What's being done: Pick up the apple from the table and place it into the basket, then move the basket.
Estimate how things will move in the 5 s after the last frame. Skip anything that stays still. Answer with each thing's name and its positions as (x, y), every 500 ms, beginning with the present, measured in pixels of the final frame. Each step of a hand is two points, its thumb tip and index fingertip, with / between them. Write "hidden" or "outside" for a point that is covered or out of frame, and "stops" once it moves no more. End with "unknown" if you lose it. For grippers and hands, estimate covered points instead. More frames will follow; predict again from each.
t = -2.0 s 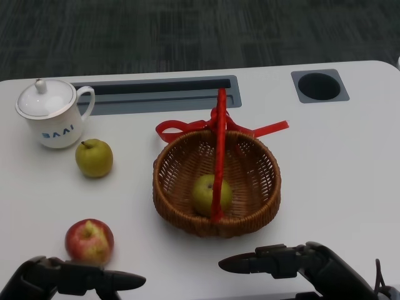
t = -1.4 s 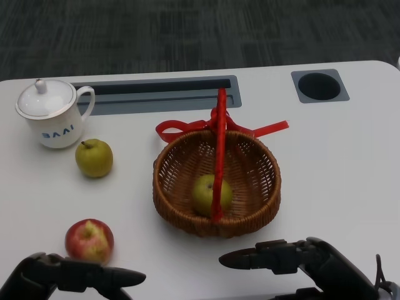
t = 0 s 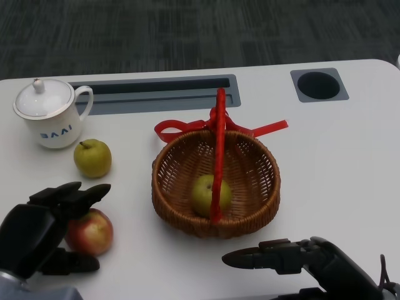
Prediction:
red apple: (89, 232) (98, 227) (109, 221) (103, 214) (108, 195) (132, 180) (156, 163) (180, 147) (188, 161) (187, 191) (191, 187)
green pear: (212, 195) (212, 195) (212, 195) (212, 195) (212, 195) (212, 195) (212, 195) (212, 195) (212, 195) (232, 198) (233, 179)
left robot hand: (99, 264)/(111, 186) (109, 259)/(116, 184) (125, 249)/(133, 191) (121, 244)/(129, 186) (128, 228)/(131, 167) (151, 218)/(155, 155) (172, 199)/(181, 143) (193, 181)/(208, 131) (198, 191)/(216, 134) (194, 201)/(219, 109) (177, 209)/(192, 102)
right robot hand: (249, 299)/(222, 258) (250, 299)/(224, 258) (251, 299)/(224, 258) (251, 299)/(225, 257) (252, 299)/(225, 257) (250, 299)/(224, 258) (249, 299)/(222, 260) (248, 299)/(219, 262) (249, 299)/(221, 260) (249, 299)/(226, 254) (280, 268)/(254, 212)

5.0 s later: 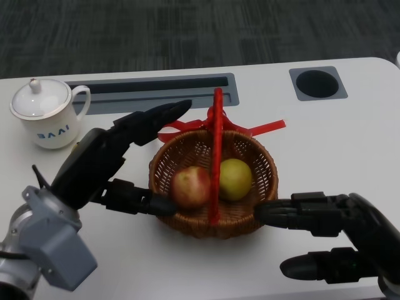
red apple: (191, 187) (191, 186) (191, 181) (191, 170) (191, 160) (200, 147) (237, 120) (279, 95) (300, 101) (310, 107) (308, 112)
wicker basket with red handle: (217, 179) (217, 179) (216, 176) (215, 168) (213, 160) (221, 149) (257, 120) (301, 94) (323, 98) (334, 103) (332, 107)
green pear: (233, 179) (233, 179) (232, 178) (231, 175) (230, 172) (239, 163) (275, 135) (314, 111) (332, 116) (342, 119) hidden
left robot hand: (177, 209)/(192, 102) (140, 235)/(146, 141) (124, 247)/(127, 159) (124, 247)/(127, 162) (124, 246)/(128, 166) (124, 244)/(128, 167) (123, 245)/(126, 170) (121, 252)/(124, 178) (119, 261)/(123, 187) (119, 267)/(123, 193) (121, 266)/(125, 192)
right robot hand: (280, 268)/(254, 212) (267, 238)/(237, 192) (250, 226)/(219, 185) (241, 227)/(219, 185) (232, 228)/(218, 186) (233, 219)/(224, 178) (262, 182)/(251, 144) (292, 149)/(285, 114) (302, 154)/(302, 114) (302, 158)/(305, 111) (291, 155)/(297, 98)

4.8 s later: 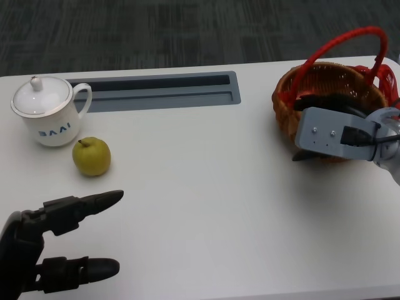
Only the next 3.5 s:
left robot hand: (120, 267)/(124, 193) (123, 266)/(126, 191) (124, 267)/(129, 192) (125, 269)/(132, 193) (126, 270)/(134, 194) (128, 273)/(137, 198) (130, 275)/(141, 202) (131, 277)/(143, 204)
right robot hand: (292, 159)/(294, 105) (290, 148)/(301, 89) (289, 185)/(289, 115) (289, 221)/(276, 142) (288, 258)/(264, 168) (268, 263)/(243, 186) (247, 267)/(223, 204) (235, 270)/(211, 215)

